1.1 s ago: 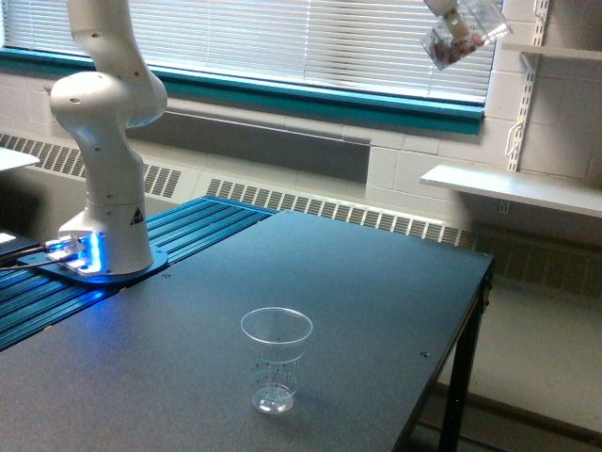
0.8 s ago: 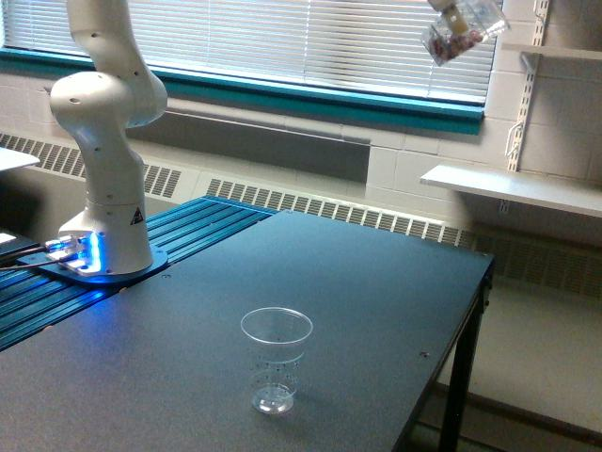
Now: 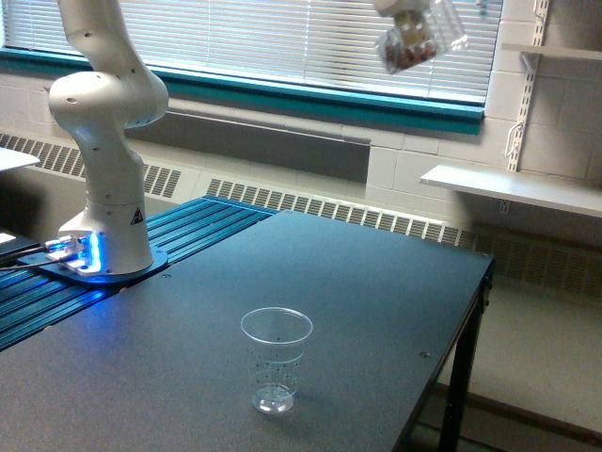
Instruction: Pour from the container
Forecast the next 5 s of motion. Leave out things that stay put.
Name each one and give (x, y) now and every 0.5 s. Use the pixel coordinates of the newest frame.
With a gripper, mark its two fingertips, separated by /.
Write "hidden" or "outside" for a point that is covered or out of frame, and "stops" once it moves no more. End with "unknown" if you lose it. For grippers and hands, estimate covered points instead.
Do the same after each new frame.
clear plastic container: (421, 37) (388, 74) (365, 97) (333, 128) (305, 152) (290, 176) (292, 196) (295, 204) (297, 210) (300, 215) (300, 205)
red and white wrapped candies: (409, 56) (370, 91) (344, 112) (315, 138) (292, 159) (280, 180) (284, 196) (282, 253) (278, 321) (274, 389) (273, 401)
gripper: (415, 42)/(416, 42) (379, 81)/(381, 81) (356, 100)/(359, 100) (324, 129)/(328, 129) (296, 152)/(301, 152) (276, 176)/(282, 176) (284, 190)/(289, 190) (293, 197)/(298, 196) (290, 204)/(296, 203) (291, 207)/(296, 207) (294, 196)/(299, 196)

